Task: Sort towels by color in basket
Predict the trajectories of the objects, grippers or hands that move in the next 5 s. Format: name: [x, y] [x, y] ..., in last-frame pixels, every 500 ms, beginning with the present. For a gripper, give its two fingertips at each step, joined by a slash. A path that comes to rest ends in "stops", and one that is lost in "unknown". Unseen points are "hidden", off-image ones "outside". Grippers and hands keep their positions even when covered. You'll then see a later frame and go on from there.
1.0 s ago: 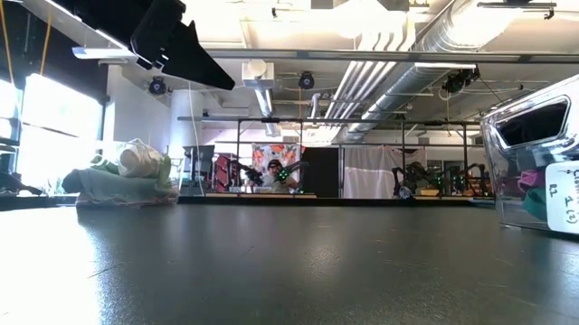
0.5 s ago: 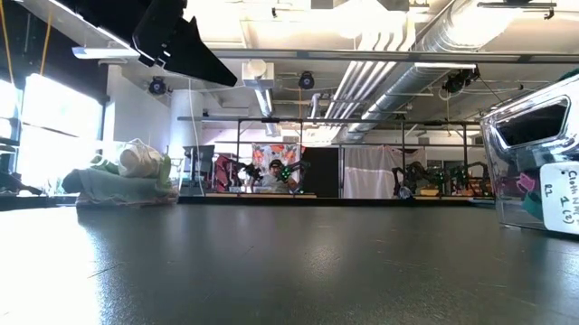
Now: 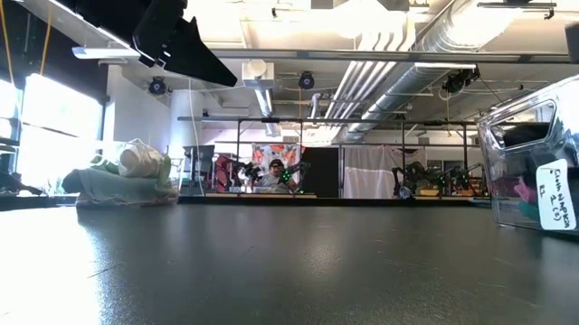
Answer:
left gripper: [233, 85]/[236, 79] [235, 83]/[238, 78] [235, 83]/[238, 78] [237, 84]/[240, 79] [239, 86]/[242, 80] [239, 86]/[242, 80] [239, 86]/[242, 80] [238, 87]/[242, 81] [225, 82]/[229, 77] [163, 57]/[165, 51] [133, 48]/[134, 43]
right gripper: outside outside outside outside outside outside [484, 110]/[479, 106] [441, 94]/[437, 89] [410, 70]/[408, 64] [462, 38]/[461, 33] [487, 53]/[486, 48]

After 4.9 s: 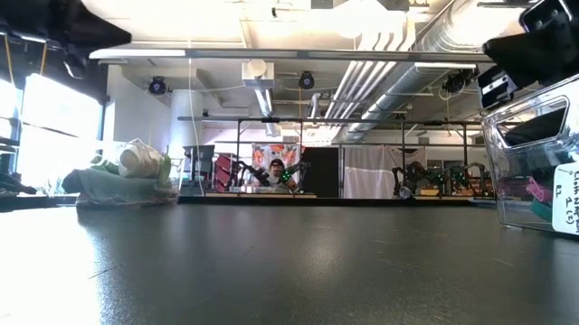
left gripper: [129, 41]/[131, 36] [146, 77]/[147, 72] [147, 76]/[149, 71] [149, 82]/[150, 78] stops
right gripper: [484, 51]/[483, 45] [499, 64]/[498, 59] [502, 60]/[501, 54] [502, 60]/[501, 54] [498, 59]/[498, 53] [471, 75]/[470, 70] [450, 85]/[449, 79] stops

